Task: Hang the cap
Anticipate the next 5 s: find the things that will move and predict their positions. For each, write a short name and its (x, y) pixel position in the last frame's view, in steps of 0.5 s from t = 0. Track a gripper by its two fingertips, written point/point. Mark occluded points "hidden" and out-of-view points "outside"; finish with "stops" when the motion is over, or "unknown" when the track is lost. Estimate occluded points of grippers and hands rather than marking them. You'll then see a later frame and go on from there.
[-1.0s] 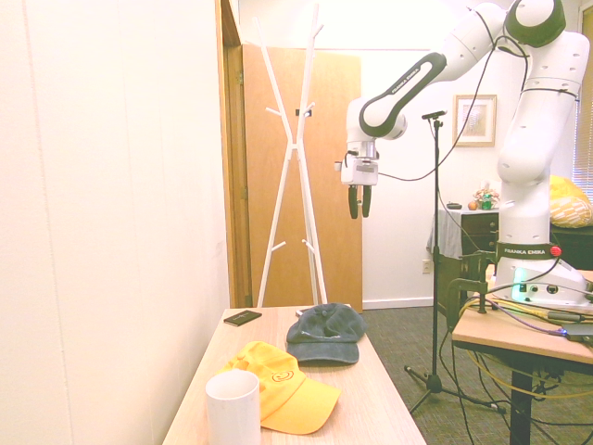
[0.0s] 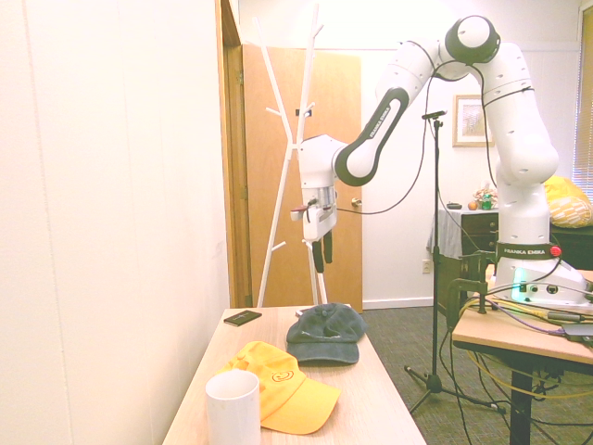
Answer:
dark blue baseball cap: (325, 334) (325, 334) (325, 335) (324, 334) (319, 324) (307, 302) (303, 237) (301, 180) (295, 149) (290, 117) (290, 122)
robot gripper: (321, 272)/(329, 262) (318, 310)/(325, 298) (315, 326)/(321, 313) (314, 323)/(319, 315) (312, 307)/(314, 303) (306, 272)/(308, 269) (302, 214)/(303, 210) (297, 167)/(298, 164) (290, 139)/(292, 136) (284, 111)/(285, 108) (282, 115)/(284, 111)

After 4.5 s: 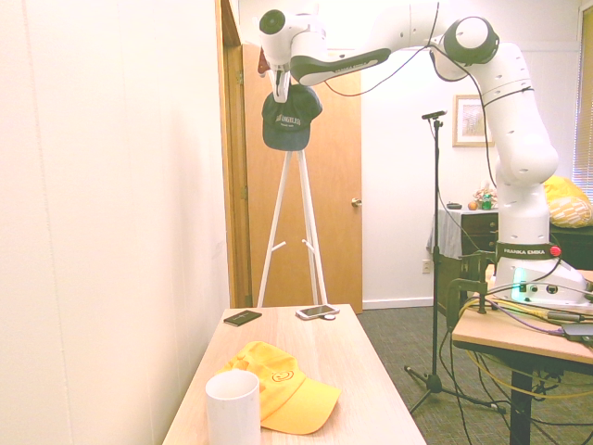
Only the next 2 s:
dark blue baseball cap: (290, 117) (290, 122) (290, 128) (291, 133) (312, 139)
robot gripper: (284, 111)/(285, 108) (282, 115)/(284, 111) (280, 118)/(283, 114) (277, 124)/(286, 112) (270, 113)/(280, 101)

